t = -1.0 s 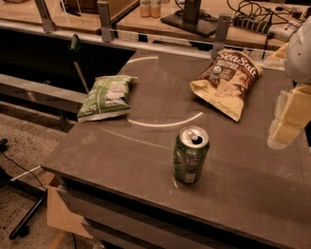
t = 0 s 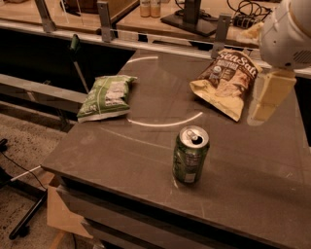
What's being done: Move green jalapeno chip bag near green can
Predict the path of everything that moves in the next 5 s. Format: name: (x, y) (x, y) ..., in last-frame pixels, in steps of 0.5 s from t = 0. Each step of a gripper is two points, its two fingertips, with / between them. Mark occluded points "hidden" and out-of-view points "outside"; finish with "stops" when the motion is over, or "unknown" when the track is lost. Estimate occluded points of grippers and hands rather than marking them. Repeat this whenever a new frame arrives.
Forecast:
green jalapeno chip bag: (107, 98) (107, 98) (107, 98) (107, 98) (107, 98) (107, 98) (107, 98) (107, 98) (107, 98) (110, 99) (123, 91)
robot gripper: (238, 38)/(254, 123) (203, 23)/(227, 106) (179, 15)/(209, 95) (157, 20)/(191, 96) (136, 26)/(174, 96) (116, 34)/(159, 98) (99, 49)/(149, 102) (87, 64)/(139, 109) (83, 82)/(131, 120) (98, 99)/(127, 113) (115, 92)/(129, 98)

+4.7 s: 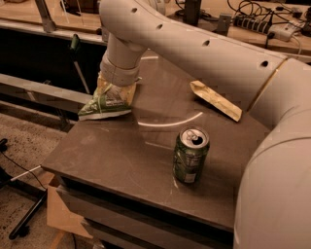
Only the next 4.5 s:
green jalapeno chip bag: (110, 98) (129, 87) (151, 80) (174, 82) (187, 99) (193, 110) (190, 112) stops
brown sea salt chip bag: (227, 83) (227, 83) (227, 83) (229, 83) (232, 83) stops
robot gripper: (104, 99)/(123, 106) (120, 89)/(132, 93) (140, 81)/(151, 85) (163, 83)/(174, 86) (177, 98)/(188, 102) (181, 108)/(195, 113) (172, 108)/(195, 115) (169, 100)/(204, 112) (174, 76)/(228, 101) (186, 52)/(250, 89)

